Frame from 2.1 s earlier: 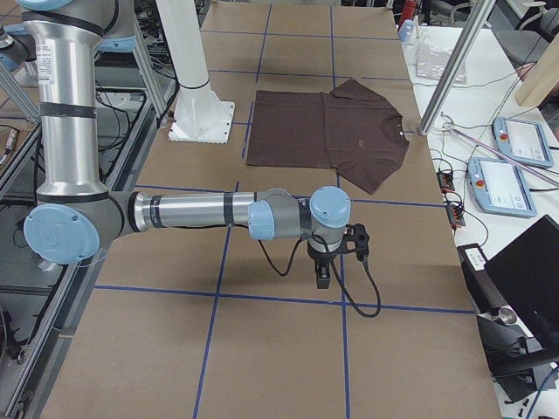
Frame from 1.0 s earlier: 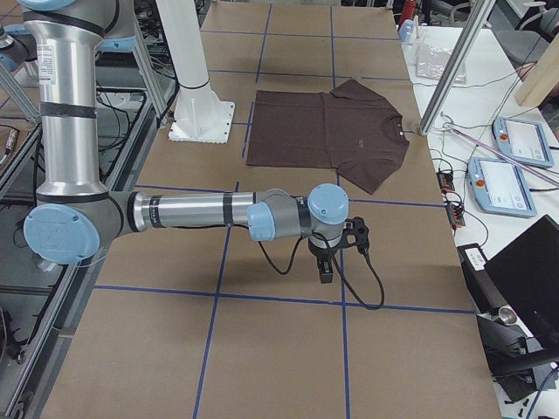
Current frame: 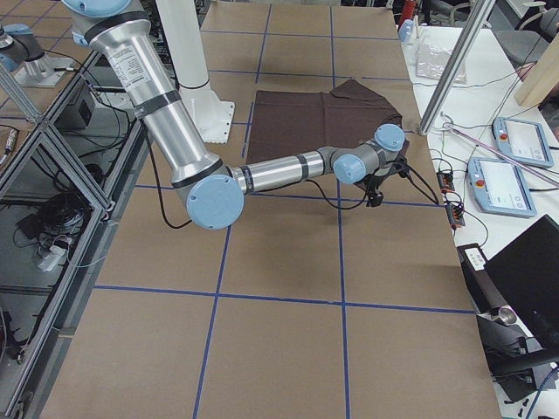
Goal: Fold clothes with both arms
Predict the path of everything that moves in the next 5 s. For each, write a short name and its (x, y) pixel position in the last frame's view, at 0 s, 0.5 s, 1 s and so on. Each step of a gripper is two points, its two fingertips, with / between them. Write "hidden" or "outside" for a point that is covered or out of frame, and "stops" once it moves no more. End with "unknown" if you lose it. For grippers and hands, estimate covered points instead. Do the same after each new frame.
robot's right gripper: (356, 187)/(366, 208) (367, 179)/(369, 198) (371, 180)/(370, 198) (371, 185)/(370, 197) (374, 177)/(373, 184) (373, 176)/(373, 176) (373, 179)/(373, 180) (375, 182)/(373, 191) (375, 185)/(373, 194) (375, 186)/(373, 196) (373, 191)/(373, 194)

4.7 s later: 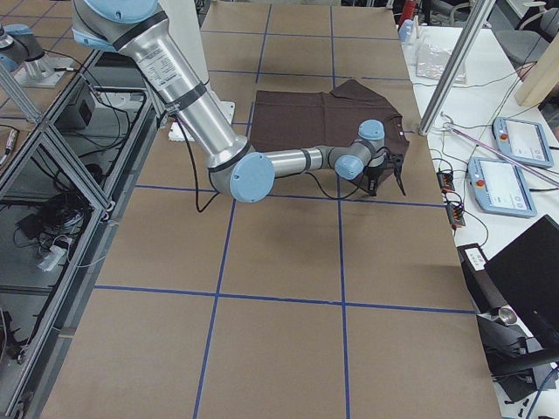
robot's left gripper: outside outside outside outside outside outside outside outside outside (324, 9)/(319, 13) (334, 39)/(334, 45)
robot's right gripper: (375, 187)/(373, 196) (373, 192)/(373, 192) (377, 176)/(377, 176) (368, 153)/(368, 153) (370, 149)/(369, 149) (371, 150)/(371, 150) (373, 150)/(373, 151) (373, 149)/(373, 149) (373, 136)/(371, 143) (360, 127)/(355, 146) (343, 141)/(337, 164)

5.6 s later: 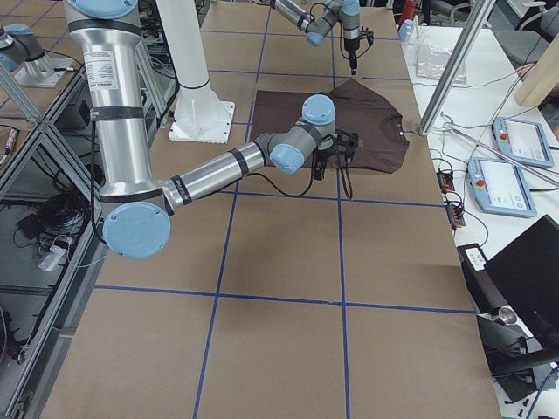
robot's left gripper: (351, 67)/(352, 75) (350, 77)/(351, 82) (352, 80)/(352, 81) (354, 80)/(354, 80) (353, 77)/(354, 81) (352, 77)/(353, 81) (351, 77)/(352, 81) (350, 77)/(352, 81) (350, 78)/(351, 82) (350, 80)/(350, 81) (351, 83)/(351, 83)

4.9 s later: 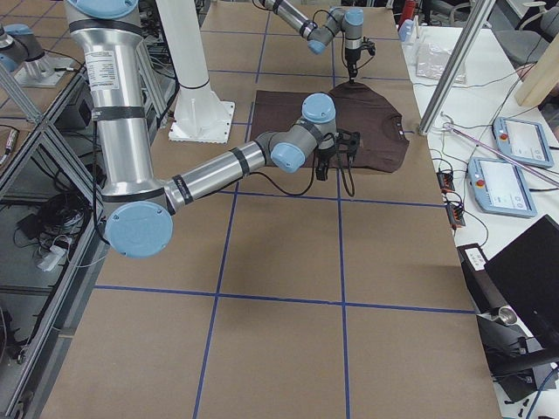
robot's left gripper: (350, 83)/(350, 83) (356, 86)/(356, 87) (357, 93)/(357, 93) (358, 96)/(358, 97) (357, 98)/(358, 99) (349, 89)/(353, 93) (333, 84)/(337, 86) stops
robot's right gripper: (331, 155)/(325, 178) (330, 155)/(324, 178) (330, 157)/(324, 180) (330, 157)/(324, 180) (330, 156)/(324, 179) (318, 147)/(309, 168) (285, 144)/(275, 160) (266, 152)/(256, 165) (259, 156)/(250, 168) (254, 159)/(246, 169) (251, 161)/(246, 167)

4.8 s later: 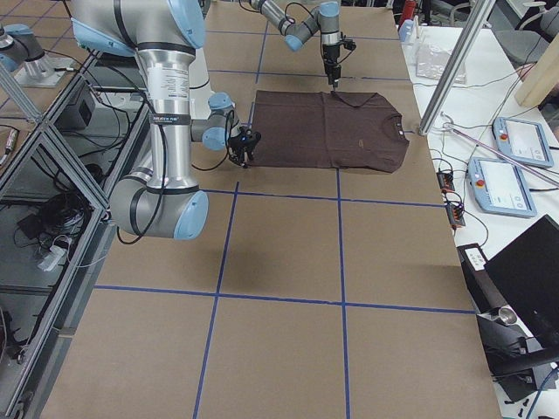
robot's left gripper: (330, 85)/(335, 88) (330, 85)/(335, 88) (320, 86)/(325, 89) (284, 84)/(289, 87) (271, 85)/(275, 89) (263, 88)/(266, 92) (260, 90)/(262, 93) (257, 91)/(259, 94) (257, 91)/(258, 92) (256, 90)/(256, 90) (244, 81)/(244, 81)
robot's right gripper: (252, 160)/(246, 168) (248, 164)/(248, 164) (249, 155)/(248, 156) (249, 153)/(248, 153) (249, 154)/(248, 154) (248, 154)/(248, 154) (248, 154)/(248, 154) (248, 153)/(248, 153) (248, 153)/(248, 153) (248, 152)/(248, 152) (234, 144)/(234, 145)

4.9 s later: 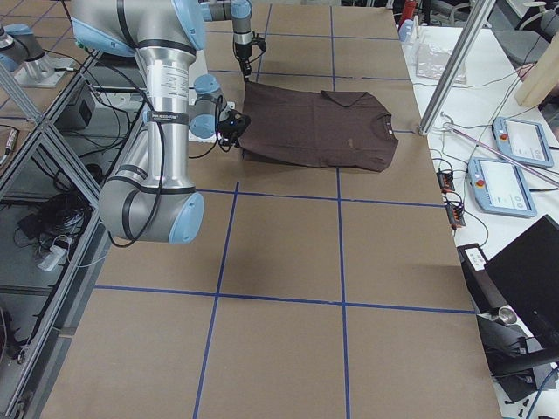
dark brown t-shirt: (316, 128) (320, 129) (324, 129) (332, 129) (340, 129) (345, 129) stops
robot's left gripper: (245, 82)/(245, 82) (240, 76)/(240, 76) (277, 75)/(277, 75) (325, 73)/(325, 73) (351, 70)/(351, 70) (357, 76)/(357, 76) (359, 80)/(359, 80) (360, 79)/(362, 82) (358, 72)/(360, 75) stops
robot's right gripper: (236, 146)/(236, 147) (238, 137)/(238, 137) (277, 138)/(277, 138) (329, 143)/(329, 143) (360, 149)/(360, 150) (371, 151)/(371, 152) (372, 156)/(372, 156) (373, 150)/(370, 155) (348, 148)/(343, 156) (329, 150)/(322, 160) (324, 155)/(317, 165)

